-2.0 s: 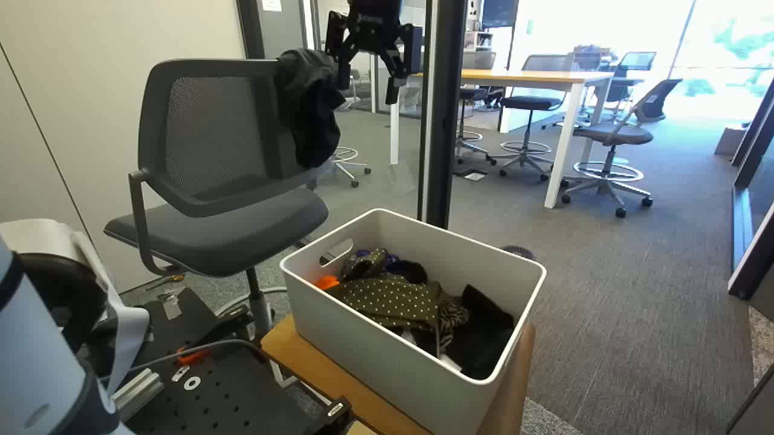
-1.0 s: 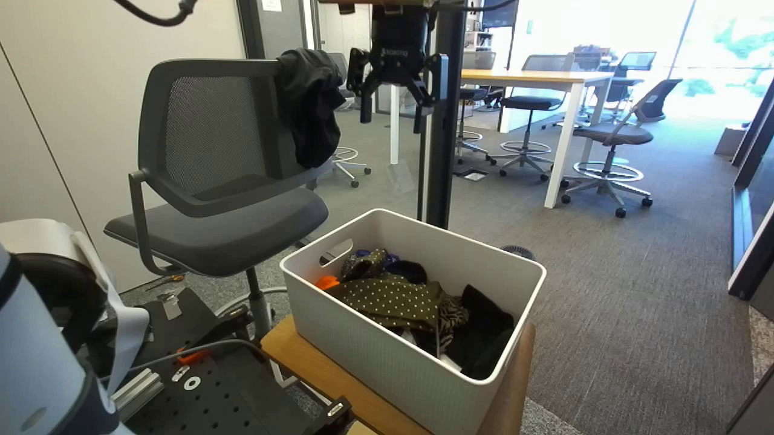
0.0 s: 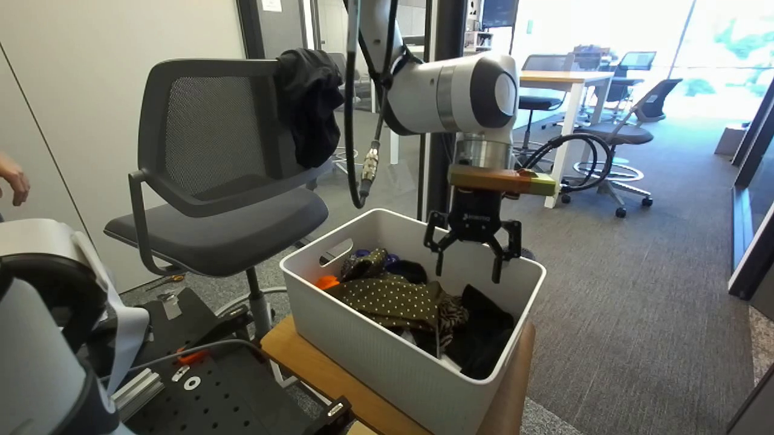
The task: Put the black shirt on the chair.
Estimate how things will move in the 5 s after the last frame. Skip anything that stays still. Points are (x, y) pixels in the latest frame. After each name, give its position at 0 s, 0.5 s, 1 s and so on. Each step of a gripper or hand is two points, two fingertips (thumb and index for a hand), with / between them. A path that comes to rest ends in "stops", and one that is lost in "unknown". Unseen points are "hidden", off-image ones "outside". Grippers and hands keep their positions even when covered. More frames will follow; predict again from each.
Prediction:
black shirt: (479, 335) (479, 335) (479, 335) (479, 335) (478, 336) (478, 337) (474, 332) (467, 285) (459, 196) (434, 118) (387, 64)
human hand: (1, 196)/(17, 204) (22, 186)/(41, 192) (30, 182)/(51, 187) (31, 181)/(52, 186) (29, 183)/(49, 188) (26, 186)/(46, 191) (15, 197)/(34, 204) (9, 205)/(27, 213) (2, 214)/(17, 220) stops
gripper: (495, 282)/(442, 276) (509, 313)/(462, 315) (502, 342)/(457, 345) (502, 341)/(459, 345) (502, 341)/(465, 345) (492, 347)/(479, 348) (467, 327)/(460, 326) (461, 262)/(454, 260) (456, 179)/(449, 177) (433, 82)/(426, 81) (384, 42)/(376, 41)

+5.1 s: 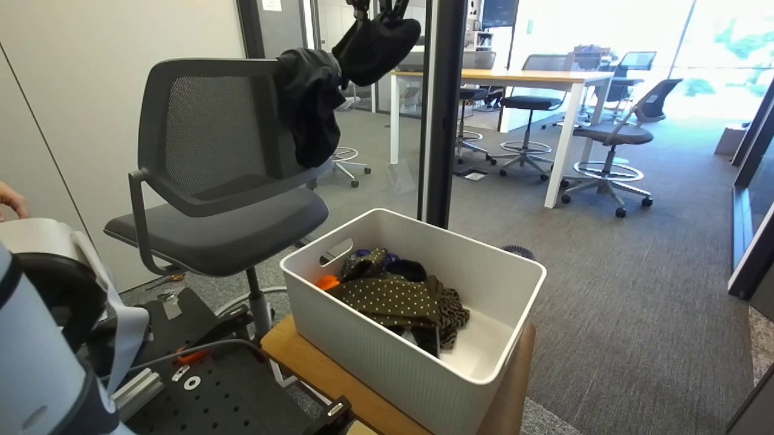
black shirt: (375, 50) (313, 37) (273, 17) (259, 15) (265, 25) (266, 34) (259, 39) (257, 44) (255, 69) (258, 82) (258, 82)
gripper: (370, 41)/(362, 39) (309, 32)/(301, 30) (273, 4)/(265, 3) outside (259, 15)/(251, 12) (265, 26)/(257, 23) (255, 29)/(247, 26) (254, 34)/(247, 30) (257, 39)/(235, 28) (280, 38)/(234, 17) (346, 31)/(297, 20)

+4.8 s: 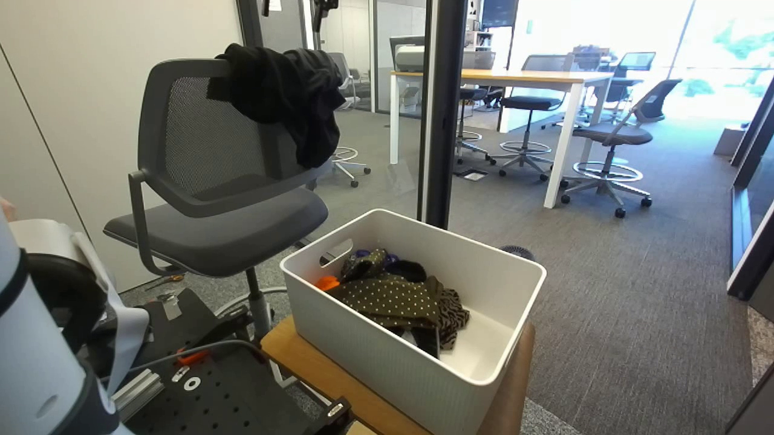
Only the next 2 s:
gripper: (317, 32)/(270, 18) (380, 48)/(324, 38) (372, 73)/(309, 60) (354, 87)/(298, 70) (355, 85)/(305, 68)

